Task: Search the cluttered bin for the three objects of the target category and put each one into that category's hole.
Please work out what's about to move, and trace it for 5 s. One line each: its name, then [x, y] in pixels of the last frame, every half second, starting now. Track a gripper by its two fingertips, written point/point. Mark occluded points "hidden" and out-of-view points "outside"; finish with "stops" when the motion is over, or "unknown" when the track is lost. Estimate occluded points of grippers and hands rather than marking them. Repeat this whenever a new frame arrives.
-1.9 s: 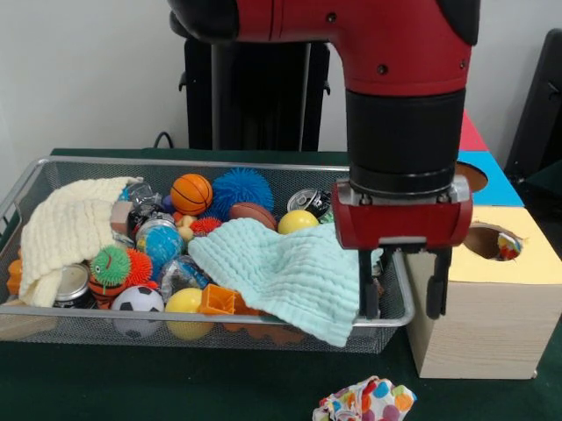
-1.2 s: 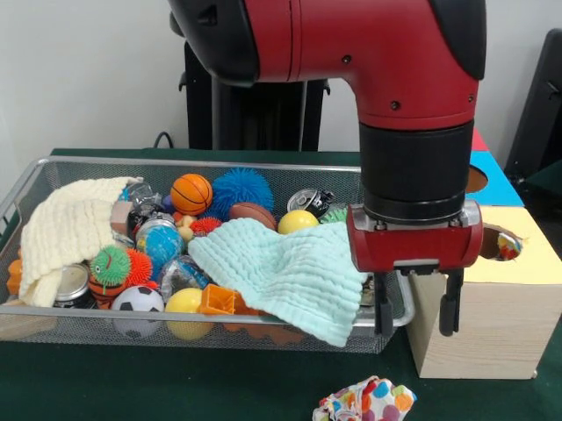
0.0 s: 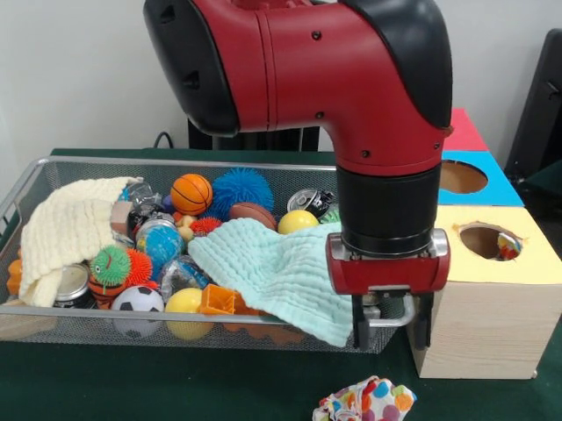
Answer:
polka dot cloth: [365, 405] [365, 405] [366, 405] [370, 405] [370, 405] [370, 407] [376, 405] [408, 372] [443, 302] [460, 172] [477, 129]
gripper: [409, 347]/[366, 349] [384, 365]/[341, 366] [357, 384]/[318, 384] [363, 389]/[325, 389] [367, 390]/[329, 390] [350, 394]/[350, 394] [352, 395]/[352, 395] [383, 342]/[383, 342] [414, 271]/[414, 271] [429, 130]/[429, 130] [444, 90]/[444, 90]

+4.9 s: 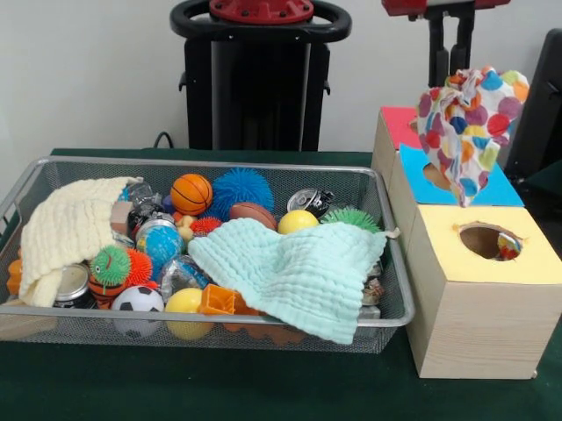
polka dot cloth: [470, 125] [504, 146] [533, 172] [522, 196] [508, 215] [494, 226] [486, 230] [500, 226] [496, 227] [475, 231] [472, 229]
gripper: [441, 89]/[441, 89] [473, 112]/[473, 112] [506, 142]/[506, 142] [493, 165]/[493, 165] [482, 184]/[482, 184] [462, 197]/[462, 197] [461, 196]/[461, 196] [478, 194]/[478, 194] [472, 197]/[472, 197] [449, 203]/[449, 203] [446, 207]/[446, 207]

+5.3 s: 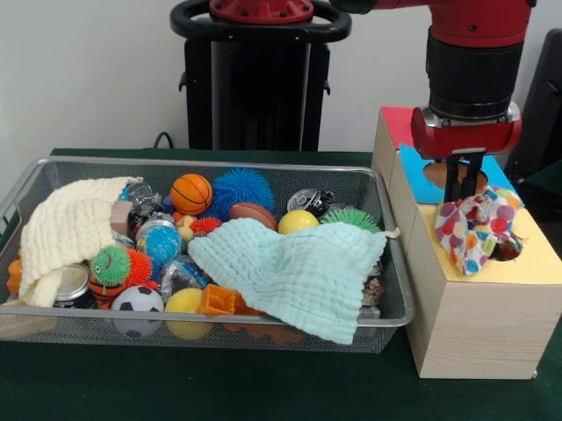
polka dot cloth: [475, 227] [495, 227] [495, 231] [482, 247] [486, 263] [497, 255] [497, 244] [492, 238] [487, 231] [486, 227] [486, 226]
gripper: [453, 206]/[453, 206] [472, 207]/[472, 207] [474, 212]/[474, 212] [445, 228]/[445, 228] [455, 253]/[455, 253] [470, 244]/[470, 244] [467, 231]/[467, 231] [464, 227]/[464, 227] [458, 215]/[458, 215] stops

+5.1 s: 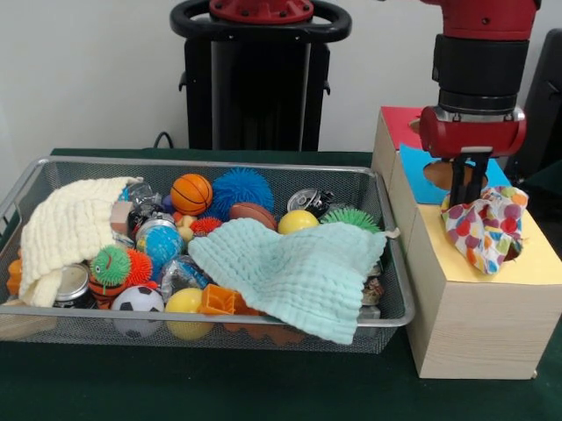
polka dot cloth: [486, 226] [490, 224] [509, 234] [524, 245] [528, 250] [527, 251] [517, 246] [499, 239] [500, 240] [494, 235] [493, 236]
gripper: [457, 211]/[457, 211] [461, 208]/[461, 208] [473, 213]/[473, 213] [503, 233]/[503, 233] [507, 237]/[507, 237] [505, 238]/[505, 238] [495, 239]/[495, 239] [466, 242]/[466, 242] [465, 256]/[465, 256] [466, 279]/[466, 279] [466, 285]/[466, 285]

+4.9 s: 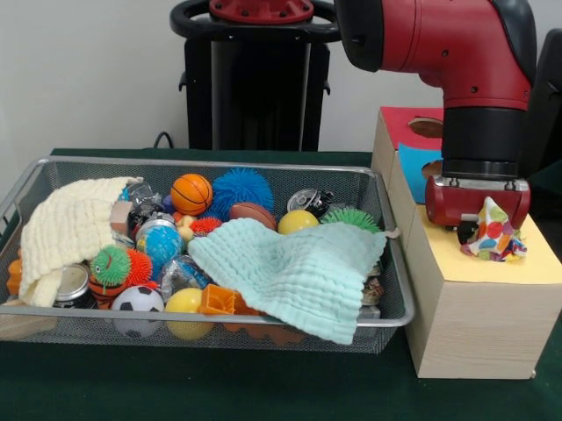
gripper: [466, 285]/[466, 285] [466, 280]/[466, 280] [467, 271]/[467, 271] [487, 270]/[459, 267] [487, 263]/[459, 261] [489, 232]/[461, 229] [455, 208]/[420, 202] [441, 195]/[406, 189] [464, 138]/[427, 132] [506, 119]/[466, 114] [543, 135]/[503, 130]

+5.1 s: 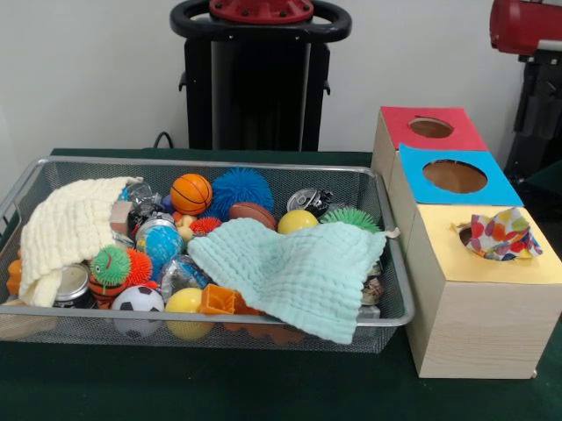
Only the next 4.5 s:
gripper: [540, 134]/[515, 132] [528, 133]/[528, 133] [520, 143]/[520, 143] [511, 166]/[511, 166] [504, 186]/[504, 186] [483, 209]/[483, 209] [460, 228]/[460, 228] [447, 219]/[447, 219] [454, 216]/[454, 216] [482, 218]/[482, 218]

